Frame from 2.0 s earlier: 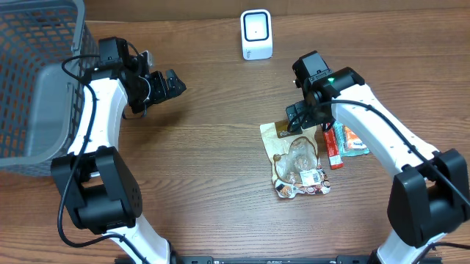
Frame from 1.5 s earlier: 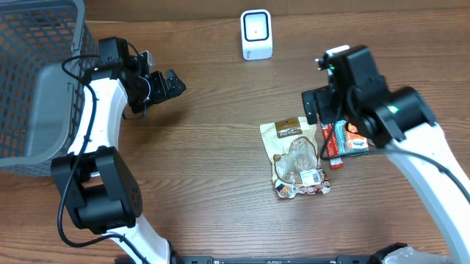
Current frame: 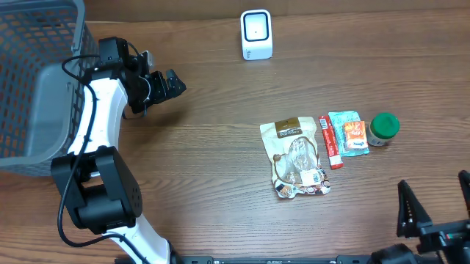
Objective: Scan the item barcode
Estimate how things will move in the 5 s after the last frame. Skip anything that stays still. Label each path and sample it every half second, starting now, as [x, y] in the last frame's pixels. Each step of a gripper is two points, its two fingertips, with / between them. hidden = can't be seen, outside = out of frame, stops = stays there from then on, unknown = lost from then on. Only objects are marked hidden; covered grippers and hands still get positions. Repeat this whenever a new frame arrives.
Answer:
robot's left gripper: [155, 100]/[183, 88] [155, 100]/[183, 88] [155, 100]/[183, 88] [155, 100]/[183, 88] [155, 100]/[183, 88] [155, 100]/[183, 88] [155, 100]/[183, 88] [155, 100]/[183, 88] [155, 100]/[183, 88] [155, 100]/[183, 88] [145, 84]/[176, 74]
robot's right gripper: [412, 178]/[468, 170] [385, 163]/[434, 154] [374, 152]/[422, 136] [368, 152]/[414, 137] [346, 151]/[385, 140] [345, 154]/[384, 146] stops

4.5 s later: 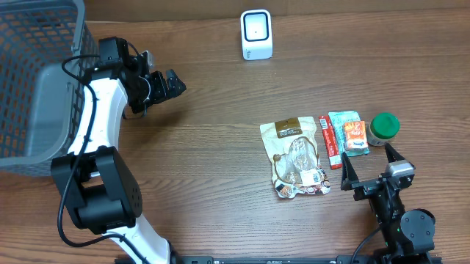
robot's left gripper: [155, 100]/[183, 88] [145, 84]/[176, 74] [98, 78]/[149, 78] [88, 101]/[146, 105] [115, 132]/[164, 133] [147, 174]/[187, 175] [140, 150]/[185, 158] [127, 142]/[175, 150] [137, 143]/[180, 146] [152, 154]/[189, 155] [150, 155]/[187, 155]

